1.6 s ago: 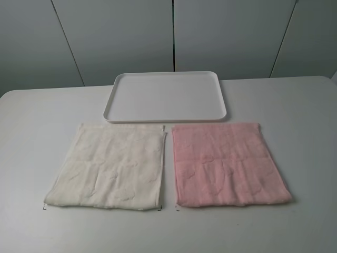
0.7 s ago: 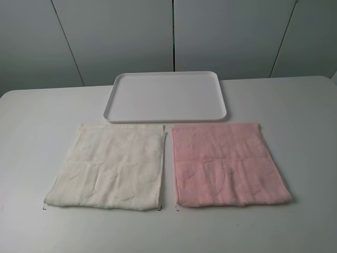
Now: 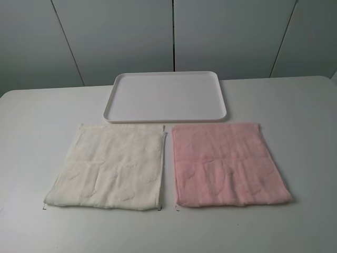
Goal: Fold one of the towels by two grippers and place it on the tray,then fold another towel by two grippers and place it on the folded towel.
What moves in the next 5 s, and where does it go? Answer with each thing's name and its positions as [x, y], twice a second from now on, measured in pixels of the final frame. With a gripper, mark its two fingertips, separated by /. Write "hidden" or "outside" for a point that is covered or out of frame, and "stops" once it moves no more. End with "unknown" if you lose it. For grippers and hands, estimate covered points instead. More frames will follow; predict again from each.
left gripper: outside outside outside outside [26, 138]/[17, 106] [102, 160]/[95, 126] [156, 202]/[156, 165] [172, 226]/[172, 187] [179, 228]/[179, 190] [179, 231]/[179, 191] [179, 232]/[180, 192]
right gripper: outside outside outside outside outside [316, 171]/[332, 125] [313, 173]/[327, 128] [313, 176]/[325, 131] [313, 187]/[322, 142] [310, 191]/[315, 143] [305, 203]/[301, 153]

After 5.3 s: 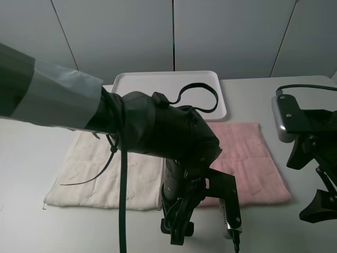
pink towel: [226, 164] [226, 164] [226, 164] [226, 164] [226, 165] [226, 167] [226, 168] [225, 166] [226, 159] [226, 150] [226, 144]
left gripper: [179, 232]/[180, 192] [179, 232]/[180, 192] [179, 232]/[180, 192] [179, 232]/[180, 192] [180, 227]/[181, 195] [182, 216]/[182, 201] [183, 208]/[183, 203] [183, 202]/[183, 198] [184, 187]/[183, 183] [182, 162]/[182, 158] [177, 143]/[176, 139]
right gripper: [300, 217]/[287, 166] [294, 231]/[279, 180] [295, 236]/[278, 186] [291, 235]/[276, 188] [286, 225]/[275, 191] [281, 212]/[276, 195] [275, 203]/[275, 197] [270, 198]/[271, 192] [270, 182]/[272, 177] [270, 160]/[270, 156] [257, 137]/[256, 133]

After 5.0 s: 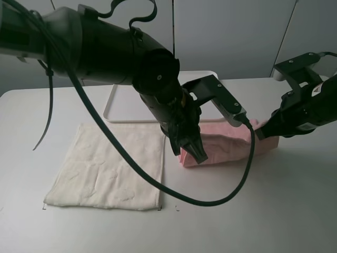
left gripper: [177, 141]/[176, 137] [173, 139]/[171, 133] [178, 139]/[165, 125] [177, 134]/[150, 116] [175, 130]/[135, 109] [181, 140]/[152, 129] [181, 145]/[152, 135] [181, 150]/[152, 141] stops
right gripper: [256, 135]/[255, 131] [248, 131]/[246, 126] [246, 128]/[236, 118] [260, 124]/[237, 117] [278, 120]/[240, 118] [290, 130]/[251, 127] [288, 135]/[250, 133] [287, 140]/[250, 139] [282, 143]/[248, 142] [277, 145]/[246, 145] [268, 146]/[249, 148]

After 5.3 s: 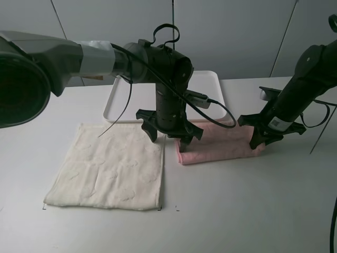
pink towel: [220, 141] [219, 140] [209, 139] [204, 140] [200, 141] [197, 141] [195, 141] [195, 140] [195, 139] [194, 139] [195, 136]
left gripper: [182, 151]/[154, 142] [182, 151]/[154, 142] [182, 152]/[154, 143] [182, 152]/[154, 143] [180, 137]/[153, 131] [178, 118]/[151, 114] [176, 104]/[148, 102] [174, 103]/[146, 101] stops
right gripper: [260, 146]/[253, 149] [259, 136]/[252, 138] [233, 131]/[225, 132] [216, 135]/[208, 132] [208, 139]/[198, 133] [200, 143]/[190, 135] [195, 144]/[182, 133] [205, 138]/[185, 124] [226, 142]/[208, 128] [216, 148]/[203, 138] [213, 138]/[207, 136]

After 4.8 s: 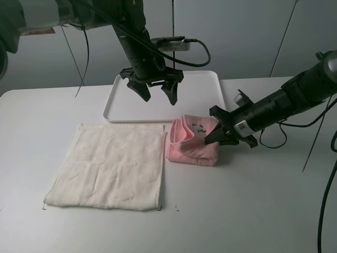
pink towel: [193, 140] [198, 131] [192, 72] [150, 52] [150, 81] [158, 95] [164, 98] stops
left gripper: [173, 105]/[147, 102] [174, 103]/[147, 99] [144, 113]/[114, 106] [140, 110]/[111, 102] [140, 109]/[110, 101] [131, 118]/[106, 108] [114, 129]/[94, 117] [74, 137]/[54, 124] [38, 163]/[35, 133] [28, 188]/[39, 156] [30, 207]/[43, 172]
right gripper: [212, 145]/[205, 142] [215, 130]/[209, 130] [207, 68]/[201, 67] [165, 51]/[159, 49] [165, 79]/[159, 78] [188, 74]/[171, 74] [209, 60]/[181, 64] [205, 95]/[184, 102] [168, 155]/[176, 134] [155, 173]/[160, 145] [156, 186]/[158, 156]

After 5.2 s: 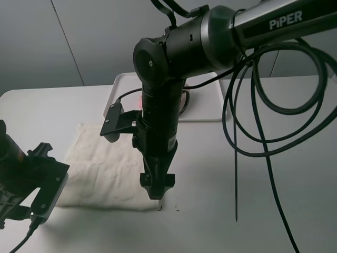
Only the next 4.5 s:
cream towel: [112, 167] [112, 167] [112, 167] [112, 167] [112, 167] [113, 167] [114, 168] [114, 172] [118, 171] [124, 158]
left gripper: [32, 215]/[45, 179] [37, 219]/[50, 183] [38, 219]/[51, 183] [38, 219]/[51, 183] [38, 219]/[51, 183] [39, 218]/[50, 185] [42, 213]/[50, 189] [50, 198]/[52, 192] [56, 187]/[57, 183] [66, 164]/[66, 159]
right gripper: [157, 191]/[159, 161] [152, 200]/[154, 168] [147, 222]/[149, 186] [149, 221]/[151, 189] [147, 218]/[149, 191] [147, 214]/[148, 194] [148, 207]/[148, 201] [145, 208]/[145, 203] [147, 201]/[148, 197] [150, 180]/[152, 176]

